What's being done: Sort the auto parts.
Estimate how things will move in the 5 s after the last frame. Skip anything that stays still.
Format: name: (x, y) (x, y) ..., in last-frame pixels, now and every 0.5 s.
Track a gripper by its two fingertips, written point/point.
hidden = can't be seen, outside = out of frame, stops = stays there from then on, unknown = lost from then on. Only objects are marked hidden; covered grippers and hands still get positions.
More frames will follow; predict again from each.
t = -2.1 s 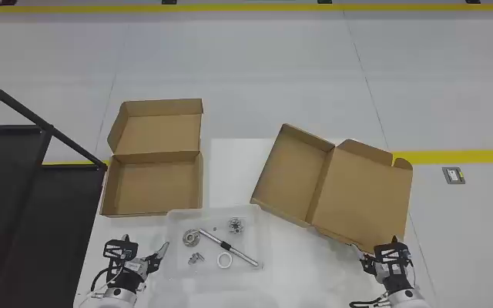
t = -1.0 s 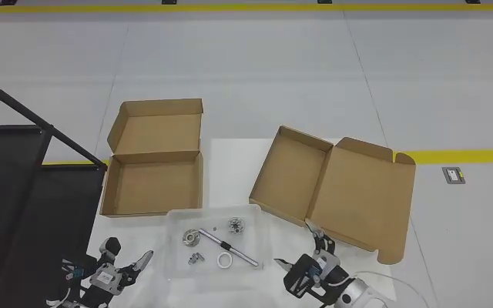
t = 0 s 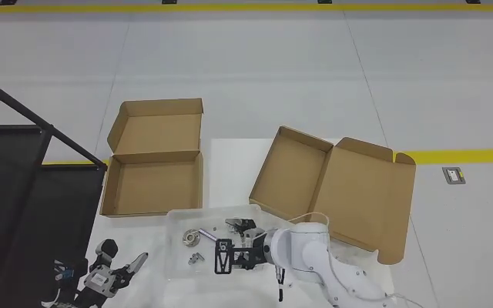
round perforated metal hub: (236, 226) (236, 226) (236, 226) (235, 226) (235, 226) (245, 212) (258, 193) (271, 175) (277, 172) (283, 169) hidden
robot's right gripper: (231, 270)/(232, 216) (231, 265)/(233, 214) (228, 257)/(229, 211) (230, 252)/(234, 213) (233, 241)/(236, 219) (209, 247)/(209, 226) (214, 246)/(217, 225) (256, 172)/(271, 161) (273, 167)/(287, 161) (273, 174)/(293, 167) (253, 164)/(285, 146)

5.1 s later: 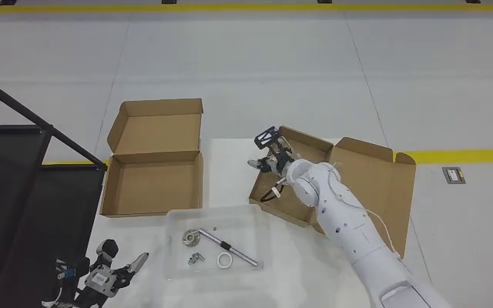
metal rod with black band: (229, 247) (229, 247) (229, 247) (229, 247) (229, 247) hidden hidden (224, 240) (258, 211) (291, 181) (303, 167)
robot's right gripper: (247, 165)/(279, 143) (221, 238)/(233, 190) (218, 248)/(226, 200) (209, 261)/(221, 217) (217, 252)/(225, 230) (218, 255)/(225, 237) (220, 245)/(220, 244) (210, 239)/(211, 238) (213, 229)/(214, 228) (289, 174)/(290, 173) (303, 163)/(304, 163)

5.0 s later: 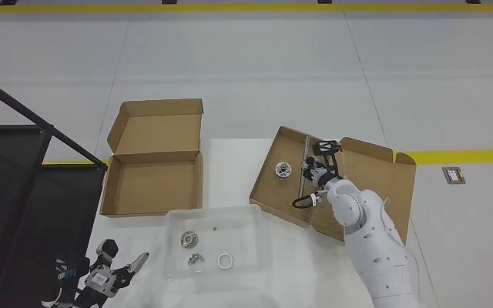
metal rod with black band: (303, 167) (302, 172) (301, 176) stops
white ring: (225, 260) (225, 260) (225, 260) (225, 260) (225, 260) (225, 260) (225, 260) (225, 260) (225, 260) (219, 252) (224, 233)
robot's right gripper: (303, 163)/(304, 163) (301, 174)/(301, 174) (288, 166)/(316, 165) (242, 204)/(274, 170) (226, 244)/(243, 196) (223, 272)/(226, 222) (222, 256)/(223, 239) (225, 262)/(226, 243) (225, 261)/(226, 246) (216, 246)/(216, 246) (213, 232)/(213, 231)

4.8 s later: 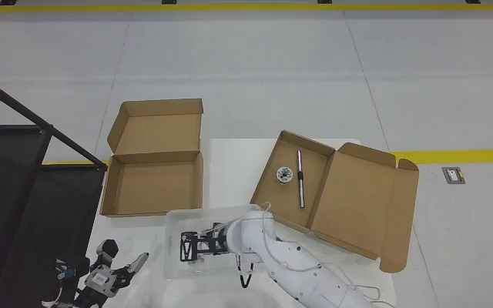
white ring: (211, 243) (243, 218) (275, 193) (307, 168) (313, 166) stops
robot's left gripper: (111, 241)/(150, 258) (111, 241)/(150, 258) (111, 241)/(150, 258) (111, 241)/(150, 258) (111, 241)/(150, 258) (111, 241)/(150, 258) (111, 237)/(154, 262) (134, 222)/(176, 264) (155, 213)/(187, 258) (180, 231)/(196, 281) (188, 228)/(201, 261)
robot's right gripper: (206, 240)/(206, 240) (216, 228)/(216, 227) (273, 174)/(273, 173) (310, 167)/(311, 167) (313, 165)/(321, 165) (301, 159)/(321, 157) (254, 195)/(287, 167) (257, 282)/(268, 221) (271, 306)/(274, 246) stops

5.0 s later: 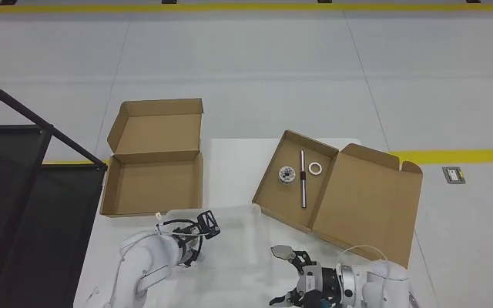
round metal flange: (190, 239) (190, 239) (190, 239) (191, 239) (197, 238) (168, 215) (151, 203) (147, 187) (150, 179) (154, 186) (154, 186)
robot's left gripper: (188, 228)/(201, 261) (186, 229)/(196, 252) (190, 228)/(198, 247) (187, 231)/(195, 246) (196, 234)/(199, 240) (184, 219)/(188, 226) (148, 199)/(154, 205) (138, 182)/(144, 185) (148, 173)/(153, 175) (141, 173)/(165, 182) (149, 166)/(180, 198)

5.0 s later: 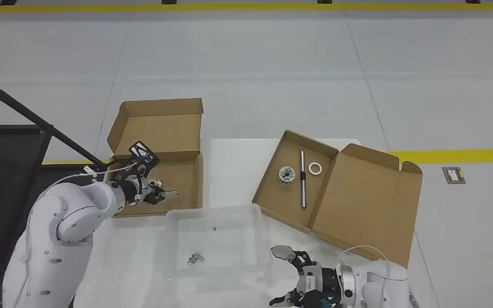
small metal fitting: (196, 259) (196, 259) (196, 259) (196, 259) (195, 261) (198, 254) (200, 248) (176, 201) (167, 186) stops
robot's left gripper: (149, 166)/(180, 198) (184, 221)/(194, 272) (186, 225)/(194, 275) (191, 234)/(199, 266) (189, 243)/(197, 274) (190, 247)/(196, 268) (199, 247)/(199, 248) (174, 201)/(175, 203) (165, 187)/(166, 187) (164, 181)/(173, 186) (156, 164)/(183, 184)

